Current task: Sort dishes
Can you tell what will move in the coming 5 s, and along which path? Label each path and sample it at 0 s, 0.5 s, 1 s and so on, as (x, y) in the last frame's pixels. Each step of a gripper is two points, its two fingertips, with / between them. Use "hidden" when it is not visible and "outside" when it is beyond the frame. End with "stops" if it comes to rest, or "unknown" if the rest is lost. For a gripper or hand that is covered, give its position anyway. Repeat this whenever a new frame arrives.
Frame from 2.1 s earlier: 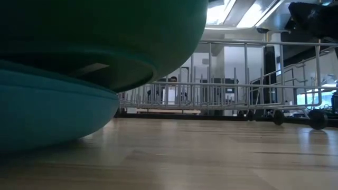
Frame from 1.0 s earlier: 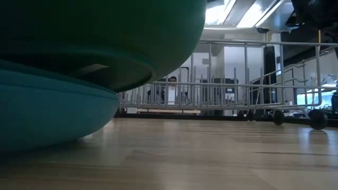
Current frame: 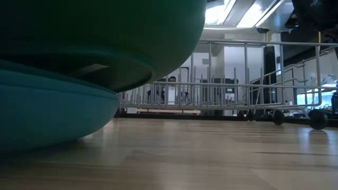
green plate: (96, 37) (96, 37) (96, 37) (93, 38) (90, 39) (89, 39) (86, 39) (83, 40) (84, 40) (90, 39) (95, 37)
stack of light blue plates: (49, 107) (49, 107) (49, 107) (49, 107) (49, 107) (49, 107) (49, 107) (49, 107) (50, 106) (54, 106) (58, 106)

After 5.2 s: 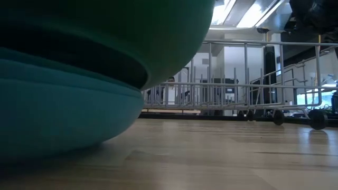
green plate: (98, 37) (88, 39) (79, 41) (78, 42) (80, 42) (80, 42) (80, 42) (80, 42) (81, 41) (84, 41) (86, 41)
stack of light blue plates: (60, 106) (59, 106) (59, 106) (62, 106) (64, 106) (64, 106) (64, 106) (64, 106) (65, 105) (67, 105) (68, 105)

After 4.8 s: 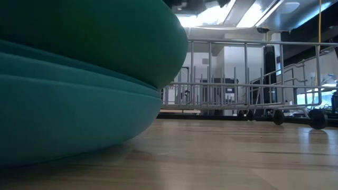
green plate: hidden hidden hidden hidden (58, 44) (58, 39) (63, 36) (84, 34) (84, 34) (92, 29) (195, 0)
green plate: hidden hidden hidden hidden (73, 63) (79, 60) stops
green plate: (86, 41) (86, 41) (88, 41) (86, 48) (78, 75) (82, 73) stops
stack of light blue plates: (68, 105) (69, 105) (70, 105) (73, 104) (83, 104) (86, 103) stops
right gripper: outside outside outside (79, 16)/(83, 14) (76, 18)/(80, 16) (71, 14)/(76, 13) outside outside outside outside outside

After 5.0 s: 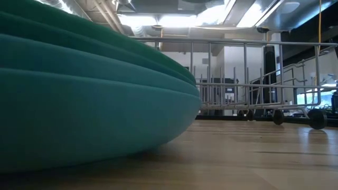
green plate: (195, 0) (193, 1) (166, 7) (169, 30) (167, 42) (168, 52) (168, 52) (168, 56) (169, 61) (169, 63) (170, 57)
left gripper: outside outside outside (169, 28)/(165, 26) (166, 41)/(162, 39) (169, 52)/(165, 51) (168, 52)/(164, 50) (169, 55)/(165, 54) (170, 59)/(166, 58) (171, 61)/(166, 60) (172, 54)/(167, 53)

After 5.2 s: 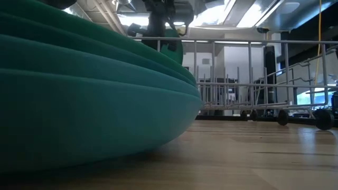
gray wire dish rack: (226, 80) (234, 80) (236, 80) (237, 80) (237, 80) (238, 80) (234, 80) (228, 81) (226, 81) stops
left gripper: (172, 51)/(168, 50) (175, 50)/(170, 49) (175, 50)/(171, 49) (176, 50)/(172, 49) (176, 50)/(172, 49) (176, 50)/(172, 49) (176, 50)/(172, 49) (175, 50)/(171, 49) (175, 50)/(171, 49) (178, 58)/(173, 56) (180, 57)/(165, 58)
right gripper: outside outside outside (268, 9)/(274, 11) (265, 37)/(271, 38) (278, 58)/(283, 60) (282, 67)/(287, 68) (286, 72)/(291, 73) stops

